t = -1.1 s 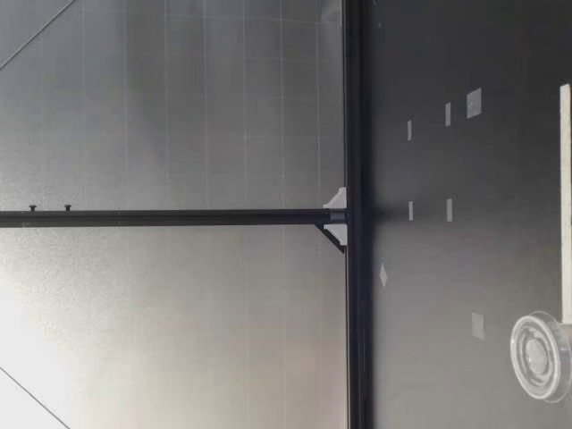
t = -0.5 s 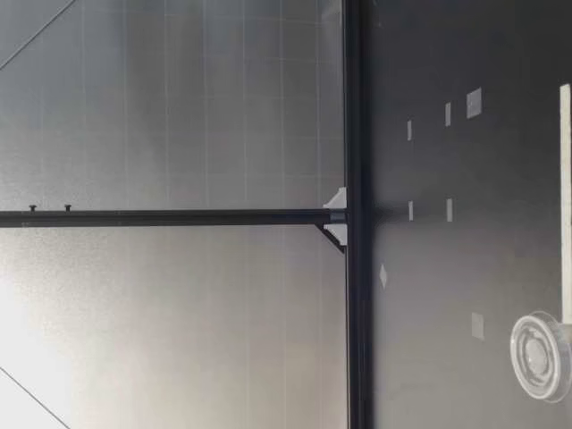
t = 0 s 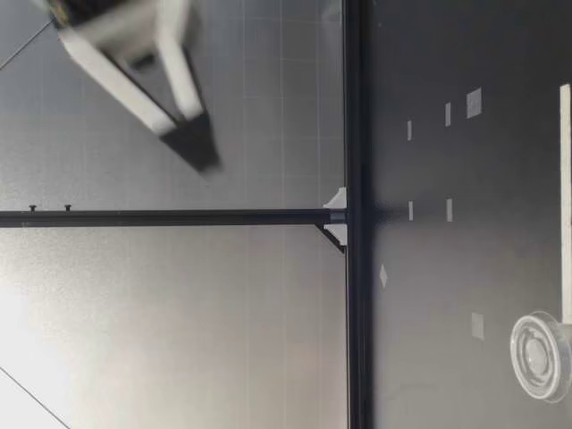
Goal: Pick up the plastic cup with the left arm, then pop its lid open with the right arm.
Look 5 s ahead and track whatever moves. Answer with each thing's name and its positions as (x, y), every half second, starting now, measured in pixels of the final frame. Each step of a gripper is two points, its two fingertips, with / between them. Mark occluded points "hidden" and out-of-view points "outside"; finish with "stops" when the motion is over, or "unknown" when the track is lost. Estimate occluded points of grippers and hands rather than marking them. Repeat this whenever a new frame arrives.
clear plastic lid: (536, 357) (536, 357) (536, 357) (536, 357) (536, 357) (536, 357) (536, 357) (536, 351) (548, 336) (552, 334) (544, 332)
left gripper: outside outside outside outside outside (504, 402)/(553, 423) (534, 384)/(570, 409) (534, 378)/(570, 400) (543, 367)/(570, 389) (546, 364)/(570, 383) (541, 364)/(570, 378)
right gripper: (209, 169)/(215, 166) (357, 283)/(362, 280) (406, 314)/(407, 310) (452, 337)/(448, 334) (486, 332)/(479, 330) (503, 331)/(496, 329) (520, 335)/(512, 332) (538, 329)/(529, 327) (558, 320)/(549, 318) (563, 318)/(554, 316) (565, 316)/(556, 315)

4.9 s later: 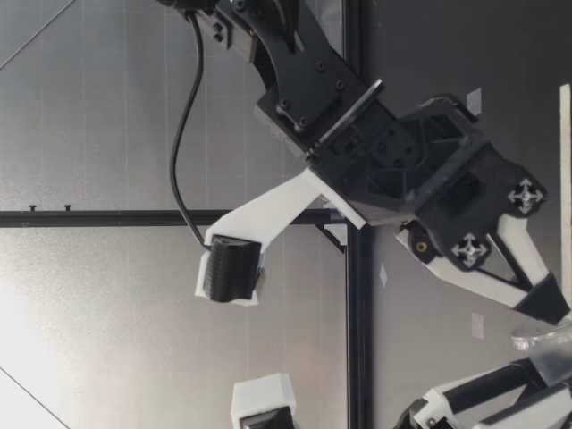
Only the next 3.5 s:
clear plastic cup: (548, 353) (508, 335) (392, 302) (240, 276) (205, 267) (201, 278) (179, 283) (153, 284)
clear plastic lid: (545, 334) (503, 316) (381, 289) (225, 269) (189, 262) (130, 315) (247, 326) (412, 322)
left gripper: (542, 364)/(570, 379) (515, 350)/(543, 360) (422, 314)/(443, 320) (281, 281)/(293, 283) (248, 271)/(257, 272) (243, 270)/(252, 272) (225, 269)/(226, 271) (204, 268)/(194, 271)
right gripper: (563, 318)/(554, 316) (519, 272)/(515, 270) (385, 188)/(398, 187) (233, 126)/(271, 134) (201, 166)/(262, 180) (82, 186)/(158, 209) (71, 139)/(129, 163) (93, 77)/(126, 100)

